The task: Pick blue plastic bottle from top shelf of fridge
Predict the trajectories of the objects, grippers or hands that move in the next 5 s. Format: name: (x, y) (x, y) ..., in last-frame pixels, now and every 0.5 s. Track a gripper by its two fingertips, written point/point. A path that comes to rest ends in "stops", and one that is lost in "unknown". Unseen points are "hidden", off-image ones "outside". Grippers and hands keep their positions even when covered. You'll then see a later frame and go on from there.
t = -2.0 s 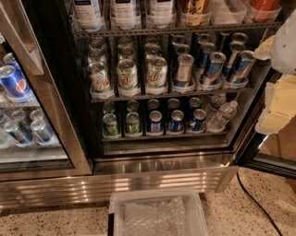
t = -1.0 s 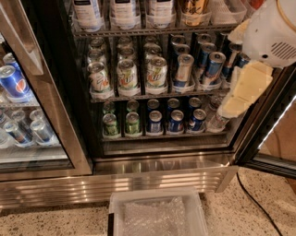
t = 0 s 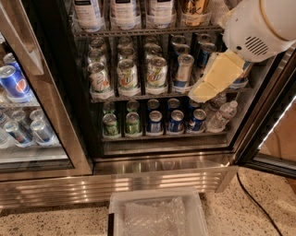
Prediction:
robot gripper with yellow fingers: (192, 98)/(219, 23) (163, 96)/(194, 29) (141, 93)/(179, 32) (133, 87)/(173, 27) (116, 75)/(158, 17) (97, 62)/(141, 7) (82, 53)/(129, 2) (78, 47)/(127, 0) (65, 44)/(117, 0) (67, 40)/(122, 0) (64, 39)/(122, 0)

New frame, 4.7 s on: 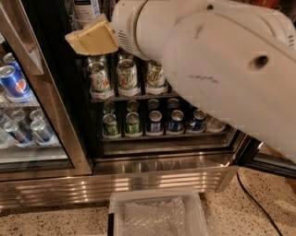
robot gripper with yellow fingers: (67, 39)/(124, 0) (62, 39)/(121, 0) (57, 39)/(118, 1) (52, 40)/(117, 1) (61, 40)/(129, 2) (93, 30)/(143, 2) (102, 24)/(146, 1) (98, 20)/(141, 0) (88, 13)/(131, 0) (80, 8)/(124, 0) (77, 5)/(123, 0)

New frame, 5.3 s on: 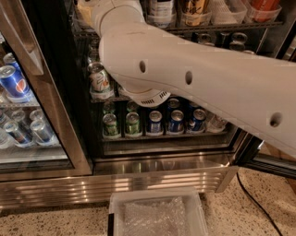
robot gripper with yellow fingers: (78, 4)/(125, 0) (78, 6)/(130, 0) (80, 8)/(133, 0) (83, 12)/(136, 1) (86, 9)/(135, 1) (89, 6)/(137, 0) (93, 4)/(140, 0) (98, 2)/(140, 0) (102, 1)/(140, 0) (106, 0)/(140, 0) (107, 0)/(139, 0)

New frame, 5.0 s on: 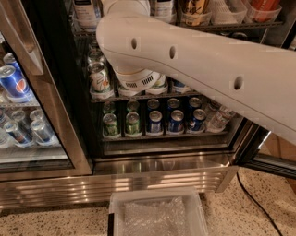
plastic bottle with blue and white label: hidden hidden hidden (125, 2) (127, 1) (126, 3) (120, 8) (117, 10) (111, 15) (118, 25) (120, 38)
robot gripper with yellow fingers: (107, 0)/(139, 0) outside outside outside outside outside (105, 5)/(114, 0) (101, 8)/(110, 0) (95, 14)/(106, 1) (101, 29)/(112, 15) (104, 46)/(114, 32)

